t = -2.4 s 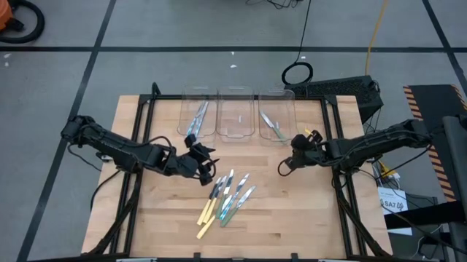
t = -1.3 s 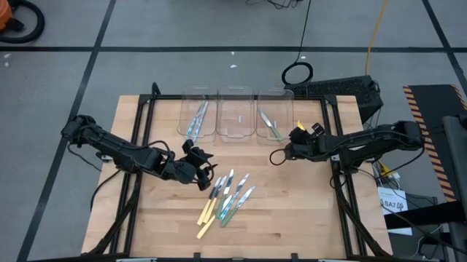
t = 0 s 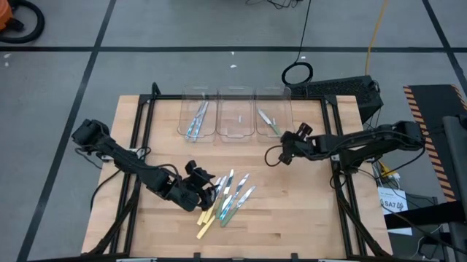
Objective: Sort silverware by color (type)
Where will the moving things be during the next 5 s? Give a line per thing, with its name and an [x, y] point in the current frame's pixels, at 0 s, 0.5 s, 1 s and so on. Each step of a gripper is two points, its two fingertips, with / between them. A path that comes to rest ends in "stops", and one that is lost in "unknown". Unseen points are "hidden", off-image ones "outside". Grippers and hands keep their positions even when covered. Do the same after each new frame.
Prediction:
robot's left gripper: [216, 177]/[220, 185] [216, 177]/[220, 186] [215, 181]/[219, 189] [218, 186]/[221, 194] [223, 193]/[226, 202] [226, 198]/[230, 210] [224, 195]/[231, 206] [225, 193]/[233, 203] [222, 198]/[232, 207] [221, 197]/[230, 205] [223, 198]/[228, 203]
robot's right gripper: [285, 138]/[285, 138] [274, 155]/[274, 155] [270, 164]/[270, 164] [269, 171]/[269, 171] [267, 174]/[267, 174] stops

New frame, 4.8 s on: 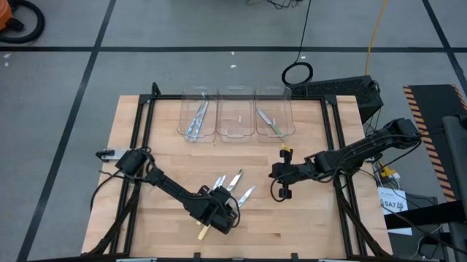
green-handled knife: [228, 191] [232, 195] [234, 196] [234, 196] [234, 196] [235, 196] stops
blue-handled knife: [231, 196] [236, 199] [239, 200] stops
robot's left gripper: [222, 197]/[229, 204] [224, 199]/[227, 203] [230, 203]/[234, 208] [230, 199]/[233, 205] [229, 195]/[234, 203] [229, 194]/[234, 201] [233, 197]/[235, 199] [234, 197]/[234, 198] [228, 197]/[229, 200] stops

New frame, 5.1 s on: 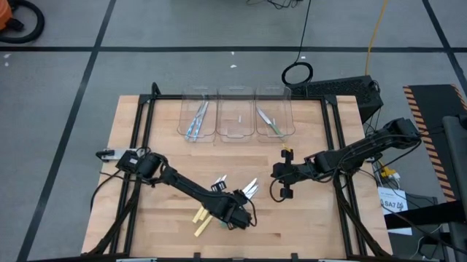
blue-handled knife: [240, 202] [240, 201] [239, 201] [239, 201] [239, 201] [239, 201] [239, 201] [242, 205] [248, 213] stops
green-handled knife: [239, 206] [239, 206] [239, 206] [239, 206] [239, 206] [239, 206] [239, 206] [243, 210] [248, 218] stops
robot's left gripper: [230, 201]/[231, 204] [229, 204]/[230, 207] [228, 207]/[229, 210] [225, 213]/[226, 216] [222, 211]/[224, 214] [221, 211]/[225, 218] [221, 208]/[225, 216] [224, 212]/[226, 215] [229, 208]/[229, 208] [233, 207]/[233, 207] [233, 207]/[233, 207]
robot's right gripper: [271, 176]/[271, 175] [271, 176]/[271, 175] [271, 176]/[271, 175] [271, 176]/[271, 175] [271, 176]/[271, 175] [271, 176]/[271, 175] [271, 176]/[271, 175] [271, 176]/[271, 175] [271, 176]/[271, 175] [267, 183]/[267, 182] [265, 185]/[265, 184]

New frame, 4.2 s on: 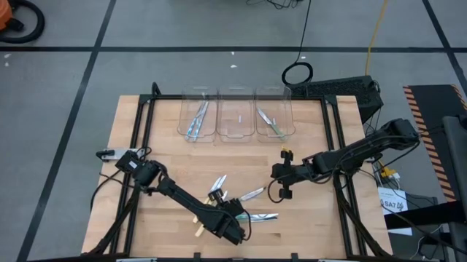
green-handled knife: [242, 199] [242, 198] [243, 197] [243, 196] [244, 195] [248, 196] [250, 196] [250, 196] [250, 195] [254, 195] [255, 194]
robot's left gripper: [229, 206]/[229, 207] [233, 207]/[233, 207] [233, 207]/[233, 207] [233, 207]/[233, 207] [235, 205]/[235, 206] [234, 202]/[234, 203] [231, 196]/[231, 201] [228, 191]/[227, 199] [227, 194]/[227, 198] [230, 194]/[230, 196] [231, 192]/[231, 193]
robot's right gripper: [270, 176]/[270, 176] [265, 185]/[265, 184] [260, 188]/[260, 184] [261, 193]/[261, 188] [262, 192]/[261, 191] [268, 193]/[268, 192] [271, 192]/[271, 191] [271, 192]/[271, 191] [271, 192]/[271, 191] [270, 193]/[270, 191] [279, 190]/[279, 188]

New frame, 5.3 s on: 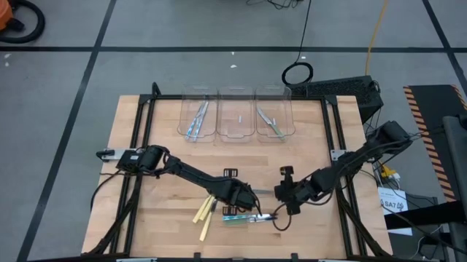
robot's left gripper: [232, 190]/[232, 191] [233, 190]/[233, 191] [234, 190]/[234, 192] [243, 187]/[244, 191] [237, 187]/[237, 192] [242, 190]/[243, 196] [242, 192]/[243, 198] [247, 198]/[247, 204] stops

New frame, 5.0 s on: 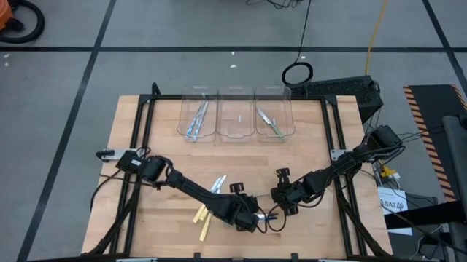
green-handled knife: [260, 196] [260, 196] [260, 196] [259, 197] [258, 198] [255, 205] [251, 211] [256, 222] [271, 211] [274, 183] [262, 170]
robot's left gripper: [247, 202]/[248, 207] [246, 197]/[247, 202] [244, 195]/[245, 201] [246, 197]/[246, 199] [244, 200]/[244, 202] [238, 201]/[239, 202] [227, 212]/[228, 214] [230, 215]/[231, 217] [250, 213]/[251, 215] [245, 166]/[245, 168] [237, 164]/[238, 166]
robot's right gripper: [275, 192]/[275, 192] [275, 193]/[275, 193] [275, 193]/[275, 193] [276, 193]/[275, 192] [277, 194]/[276, 188] [286, 186]/[286, 179] [283, 189]/[283, 182] [277, 201]/[276, 194] [278, 207]/[276, 200] [281, 204]/[278, 198] [288, 197]/[286, 191]

